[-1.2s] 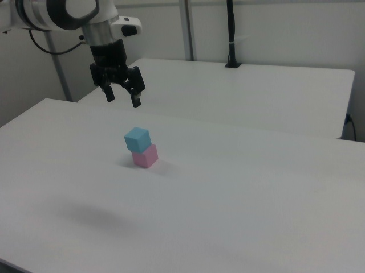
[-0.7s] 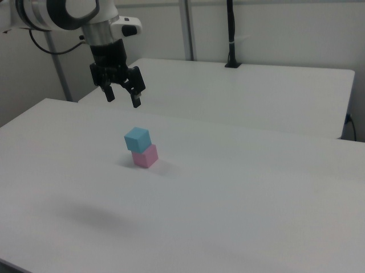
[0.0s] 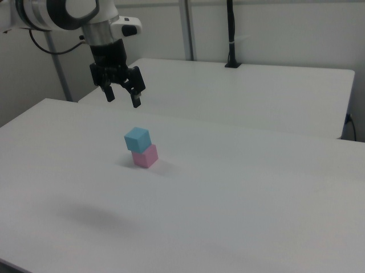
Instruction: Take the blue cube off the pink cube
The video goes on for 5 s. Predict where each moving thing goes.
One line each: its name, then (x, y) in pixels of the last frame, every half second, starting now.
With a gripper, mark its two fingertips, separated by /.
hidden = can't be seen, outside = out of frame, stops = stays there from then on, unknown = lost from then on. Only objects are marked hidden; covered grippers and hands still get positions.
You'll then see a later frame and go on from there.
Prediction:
blue cube: (138, 140) (138, 140) (138, 140) (138, 140) (138, 140) (138, 140) (138, 140) (142, 137) (150, 131) (159, 128) (194, 166)
gripper: (137, 106)/(113, 101) (137, 106)/(113, 101) (139, 105)/(112, 103) (139, 115)/(114, 112) (136, 121)/(116, 115) (141, 138)/(123, 131) (142, 141)/(124, 134) (137, 142)/(124, 138) (138, 135)/(128, 132) (161, 128)/(149, 126) (197, 166)/(182, 165)

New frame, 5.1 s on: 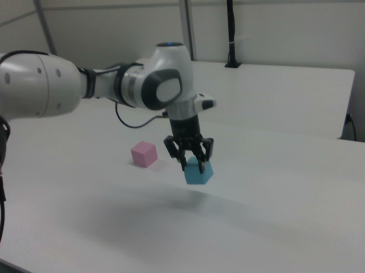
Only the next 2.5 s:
blue cube: (198, 171) (208, 183) (212, 188) stops
gripper: (202, 171)/(186, 169) (215, 188)/(200, 187) (222, 188)/(195, 186) (206, 151)/(178, 149) (144, 106)/(121, 101) (126, 98)/(102, 94)

